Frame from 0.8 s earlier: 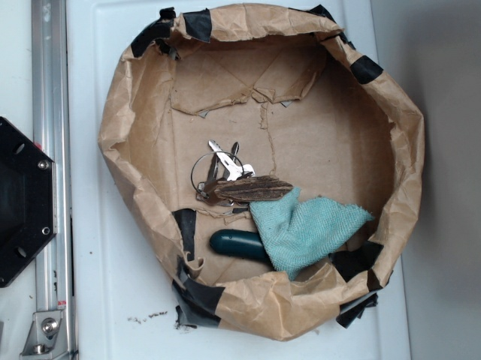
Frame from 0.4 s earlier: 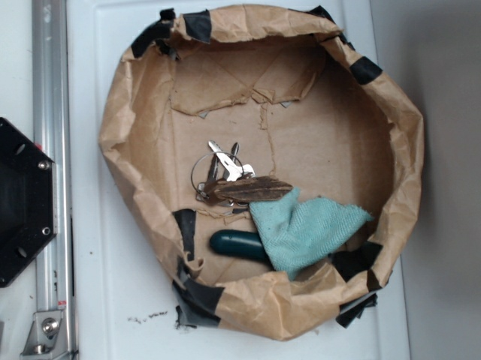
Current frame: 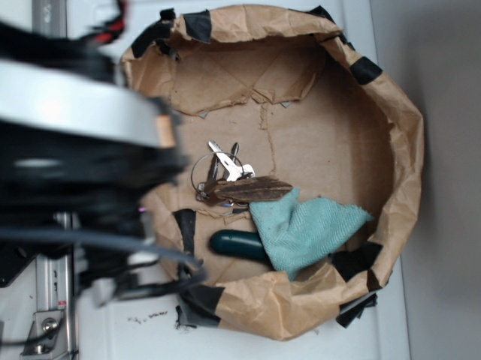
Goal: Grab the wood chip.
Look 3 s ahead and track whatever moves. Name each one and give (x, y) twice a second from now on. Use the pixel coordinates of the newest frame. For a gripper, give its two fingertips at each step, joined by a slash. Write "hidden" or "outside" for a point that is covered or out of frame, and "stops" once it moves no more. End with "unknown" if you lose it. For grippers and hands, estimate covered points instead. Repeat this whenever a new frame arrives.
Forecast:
light teal cloth: (304, 231) (304, 231) (304, 231) (324, 231) (328, 231) (326, 230) (324, 229)
dark green toy cucumber: (250, 246) (250, 246) (250, 246) (268, 253) (272, 254) stops
black robot gripper: (94, 131)/(90, 206) (174, 124)/(171, 192) (237, 139)/(228, 202) (262, 156)/(257, 209) (265, 174)/(263, 196) (263, 144)/(262, 167) (262, 113)/(261, 138)

